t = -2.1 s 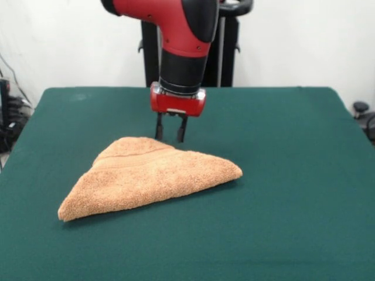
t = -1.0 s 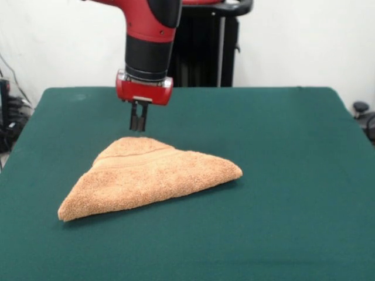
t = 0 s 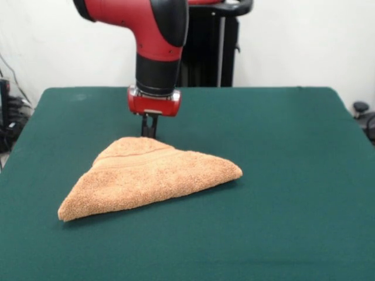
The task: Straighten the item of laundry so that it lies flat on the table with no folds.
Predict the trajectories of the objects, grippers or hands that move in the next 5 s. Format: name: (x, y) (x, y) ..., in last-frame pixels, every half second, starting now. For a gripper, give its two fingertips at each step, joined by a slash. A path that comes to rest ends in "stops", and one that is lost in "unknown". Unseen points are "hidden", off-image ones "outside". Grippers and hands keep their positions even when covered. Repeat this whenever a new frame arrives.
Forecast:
orange towel: (144, 177) (144, 177) (144, 177) (144, 177) (144, 177) (144, 177) (144, 177) (144, 181) (144, 196) (147, 214) (149, 221)
gripper: (149, 138)/(149, 138) (150, 141)/(150, 141) (150, 142)/(150, 142) (150, 142)/(150, 142) (150, 143)/(150, 143) (150, 143)/(150, 143) (150, 143)/(150, 143) (150, 145)/(150, 145) (148, 160)/(148, 160) (143, 182)/(143, 182) (145, 170)/(145, 170)

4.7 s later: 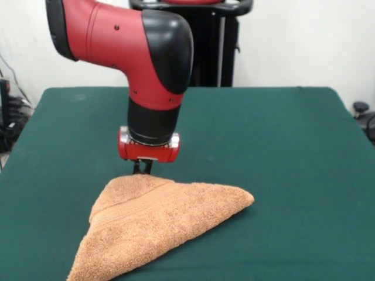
gripper: (142, 183)/(142, 183) (150, 145)/(150, 145) (157, 115)/(157, 115) (150, 126)/(150, 126) (149, 150)/(149, 150) (145, 174)/(145, 174) (142, 181)/(142, 181) (140, 174)/(140, 174) (127, 160)/(127, 160) (117, 154)/(117, 154) (103, 179)/(103, 179)

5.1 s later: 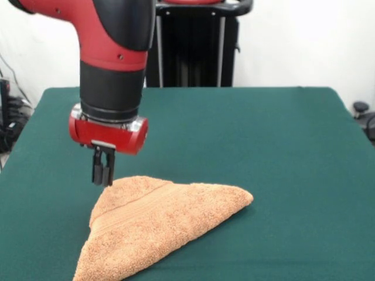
gripper: (103, 183)/(103, 183) (110, 193)/(110, 193) (111, 193)/(111, 193) (109, 193)/(109, 193) (116, 193)/(93, 187) (112, 191)/(86, 185) (111, 192)/(85, 186) (115, 193)/(89, 187) (118, 197)/(93, 191) (127, 207)/(104, 202) (125, 210)/(102, 205)

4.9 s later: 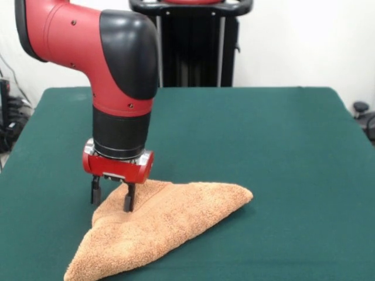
orange towel: (149, 224) (149, 224) (148, 224) (149, 223) (154, 201) (157, 179) (150, 159) (149, 134) (140, 105) (117, 101) (103, 111)
gripper: (125, 210)/(102, 205) (125, 210)/(102, 205) (114, 209)/(114, 209) (117, 204)/(117, 204) (130, 164)/(130, 164) (147, 123)/(147, 123) (138, 108)/(138, 108) (145, 68)/(145, 68) (141, 25)/(141, 25) (113, 18)/(113, 18) (103, 22)/(103, 22)

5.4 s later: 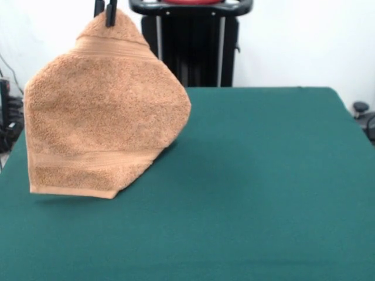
orange towel: (103, 111) (96, 86) (85, 51) (73, 31) (66, 33) (56, 40) (73, 58) (90, 60) (97, 57) (125, 77) (148, 105)
gripper: (104, 22)/(104, 22) (103, 4)/(103, 4) outside outside outside outside outside outside outside outside (157, 33)/(157, 33)

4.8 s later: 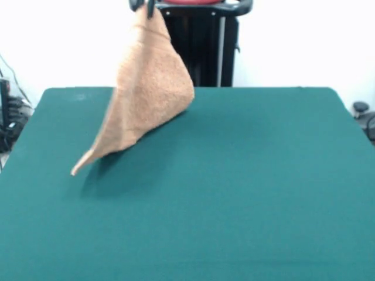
orange towel: (145, 92) (152, 123) (159, 138) (161, 152) (156, 167) (153, 190) (159, 189) (163, 182) (163, 177) (162, 183) (163, 185)
gripper: (145, 15)/(145, 15) (168, 60)/(168, 60) (181, 101)/(181, 101) (180, 149)/(180, 149) (173, 174)/(173, 174) (166, 200)/(166, 200) (184, 199)/(184, 199) (223, 172)/(223, 172) (221, 154)/(221, 154) (205, 159)/(205, 159) (195, 174)/(195, 174)

